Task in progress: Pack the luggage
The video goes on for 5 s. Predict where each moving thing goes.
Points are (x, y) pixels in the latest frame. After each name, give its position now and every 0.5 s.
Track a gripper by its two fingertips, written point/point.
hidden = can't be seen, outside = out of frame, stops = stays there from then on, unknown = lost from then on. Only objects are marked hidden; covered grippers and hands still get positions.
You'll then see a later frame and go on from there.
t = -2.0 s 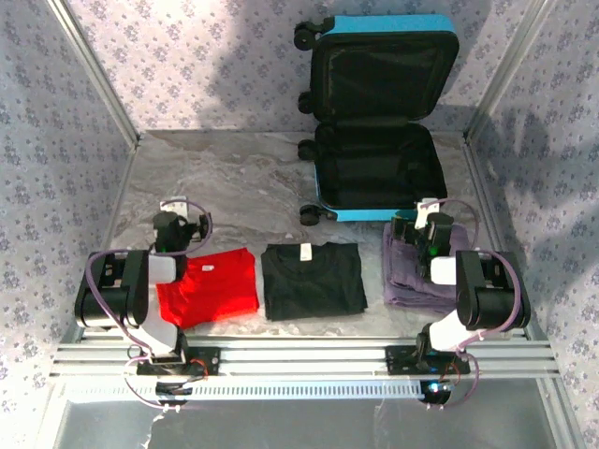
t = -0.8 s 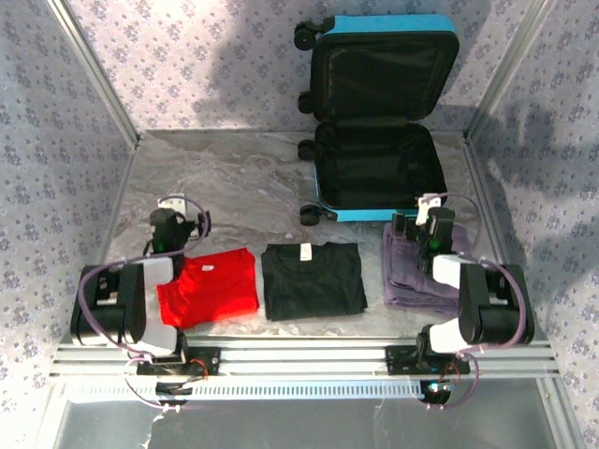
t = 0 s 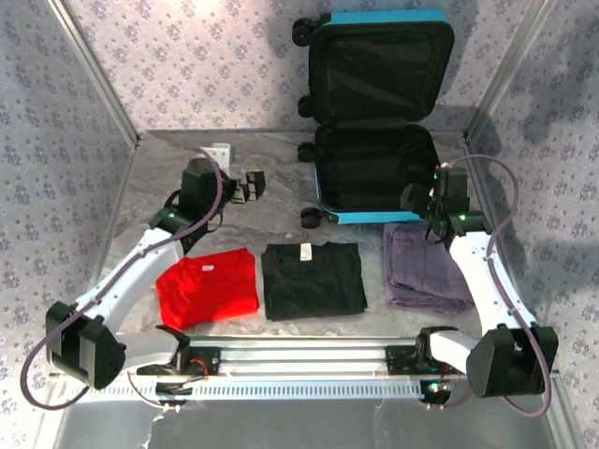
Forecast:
folded purple garment: (428, 268) (428, 268) (428, 268) (427, 267) (425, 267) (424, 267) (424, 267) (420, 266) (417, 263) (413, 254) (408, 223)
robot's left gripper: (223, 172)/(257, 173) (275, 183)/(307, 191) (347, 231)/(375, 239) (372, 256)/(400, 263) (370, 264)/(397, 271) (372, 264)/(400, 270) (378, 262)/(404, 267) (389, 264)/(398, 266) (390, 263)/(391, 263) (392, 249)/(393, 249) (387, 219)/(388, 220)
robot's right gripper: (411, 195)/(437, 205) (417, 222)/(439, 236) (436, 250)/(459, 273) (462, 259)/(481, 288) (446, 259)/(464, 285) (446, 260)/(467, 285) (440, 264)/(462, 287) (439, 267)/(450, 277) (443, 263)/(443, 264) (439, 250)/(439, 250) (435, 224)/(436, 225)

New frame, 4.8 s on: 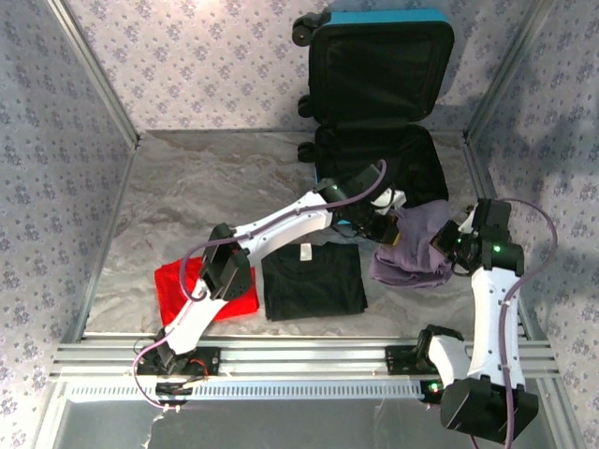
folded purple garment: (414, 245) (399, 190) (385, 158) (379, 165) (374, 173) (373, 174) (373, 175) (373, 175) (375, 176) stops
robot's left gripper: (391, 239)/(392, 239) (377, 180)/(378, 180) (358, 153)/(359, 153) (341, 166)/(355, 164) (340, 132)/(356, 132) (316, 164)/(333, 164) (294, 180)/(313, 180) (291, 186)/(309, 186) (284, 191)/(303, 190) (282, 192)/(301, 192) (274, 194)/(294, 194)
robot's right gripper: (438, 240)/(439, 240) (431, 191)/(431, 191) (411, 153)/(412, 153) (399, 166)/(413, 172) (388, 153)/(401, 158) (381, 175)/(393, 180) (386, 177)/(398, 183) (366, 188)/(380, 192) (370, 199)/(384, 203) (378, 202)/(392, 207) (382, 200)/(397, 204)

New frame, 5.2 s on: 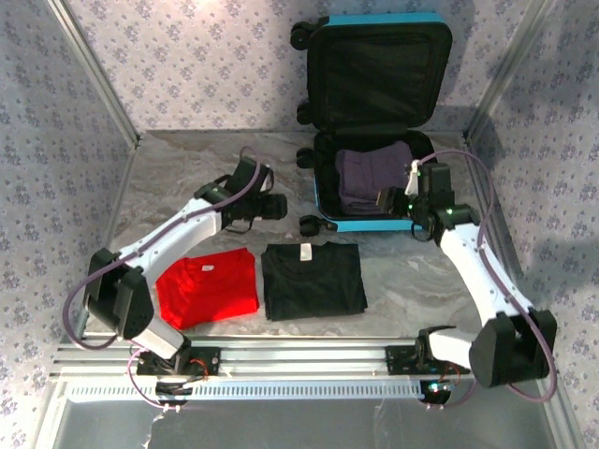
folded black shirt: (314, 281) (314, 281) (314, 281) (314, 281) (314, 281) (312, 281) (312, 281) (316, 278) (326, 261) (341, 227) (368, 191)
robot's left gripper: (260, 208)/(281, 208) (257, 267)/(278, 266) (261, 276)/(281, 274) (261, 281)/(281, 280) (263, 282)/(283, 281) (264, 283)/(282, 282) (278, 282)/(286, 282) (286, 276)/(287, 276) (295, 264)/(296, 264) (317, 219)/(318, 219) (351, 185)/(352, 185)
robot's right gripper: (382, 199)/(398, 202) (360, 265)/(377, 267) (358, 272)/(375, 275) (358, 275)/(377, 278) (349, 273)/(369, 275) (344, 274)/(361, 275) (334, 275)/(343, 275) (342, 272)/(343, 272) (351, 260)/(351, 260) (368, 221)/(369, 221) (391, 177)/(391, 177)

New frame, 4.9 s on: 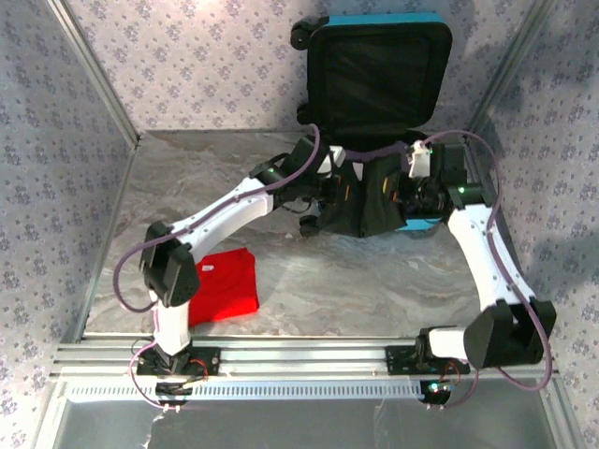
folded black shirt: (364, 196) (382, 171) (381, 180) stops
folded red shirt: (207, 288) (207, 288) (207, 288) (207, 288) (207, 288) (207, 288) (207, 288) (207, 288) (207, 288) (221, 273) (235, 250)
robot's left gripper: (343, 193)/(344, 193) (370, 166)/(371, 166) (349, 171)/(351, 171) (343, 162)/(356, 161) (352, 150)/(367, 150) (359, 169)/(373, 169) (357, 176)/(371, 176) (314, 162)/(333, 165) (223, 259)/(242, 257) (234, 275)/(251, 271) (256, 221)/(270, 218)
robot's right gripper: (386, 186)/(387, 186) (405, 159)/(406, 159) (406, 166)/(408, 166) (406, 153)/(420, 157) (394, 147)/(409, 150) (390, 161)/(402, 166) (390, 166)/(402, 170) (388, 155)/(402, 158) (344, 209)/(359, 208) (317, 225)/(332, 222) (291, 217)/(306, 213)

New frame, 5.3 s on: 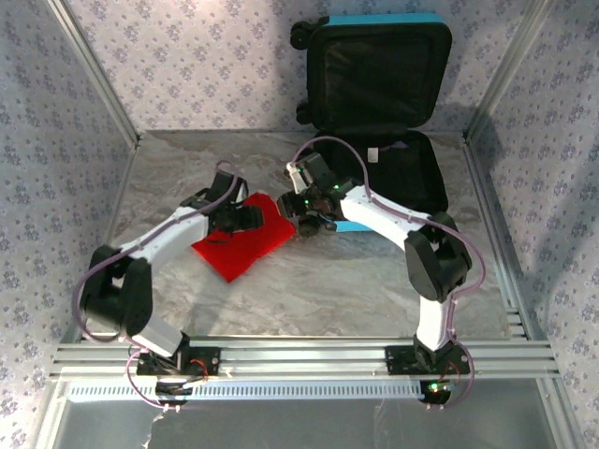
folded red shirt: (243, 236) (244, 238) (244, 240) (246, 243) (247, 244) (246, 247) stops
robot's left gripper: (241, 224)/(258, 221) (204, 261)/(225, 252) (209, 259)/(227, 248) (208, 248)/(225, 237) (202, 249)/(219, 238) (208, 266)/(226, 256) (203, 273)/(221, 261) (194, 276)/(214, 263) (197, 271)/(217, 259) (204, 265)/(223, 254) (206, 265)/(225, 255)
robot's right gripper: (282, 207)/(296, 202) (270, 213)/(286, 205) (265, 224)/(280, 215) (261, 256)/(276, 246) (265, 230)/(283, 220) (262, 256)/(278, 246) (241, 261)/(256, 250) (250, 245)/(265, 235) (263, 240)/(281, 231) (267, 238)/(287, 230) (269, 241)/(289, 234)

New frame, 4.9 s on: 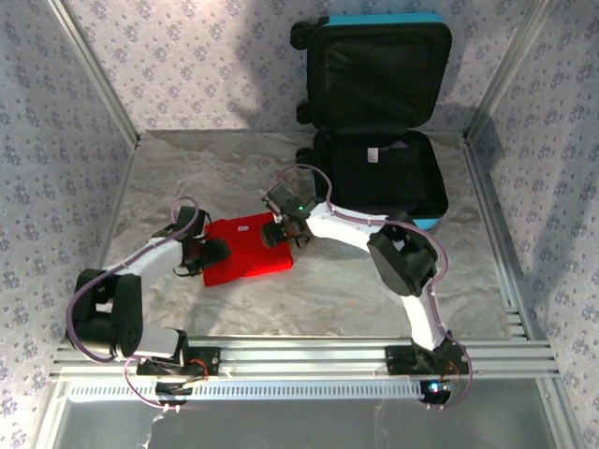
folded red shirt: (245, 249) (245, 249) (244, 249) (251, 236) (264, 214) (295, 194) (340, 174) (371, 164) (379, 169) stops
robot's left gripper: (206, 265)/(225, 255) (207, 265)/(225, 255) (209, 264)/(223, 256) (225, 255)/(226, 254) (238, 222)/(239, 222) (271, 191)/(272, 190) (318, 169)/(319, 169) (346, 162)/(347, 162) (346, 173)/(359, 169) (325, 165)/(342, 161) (299, 187)/(316, 184)
robot's right gripper: (269, 238)/(289, 231) (268, 246)/(287, 240) (256, 250)/(271, 245) (262, 246)/(263, 246) (274, 218)/(274, 217) (309, 191)/(310, 190) (363, 172)/(364, 172) (396, 161)/(396, 161) (403, 168)/(408, 168) (404, 157)/(422, 160) (358, 159)/(375, 160)

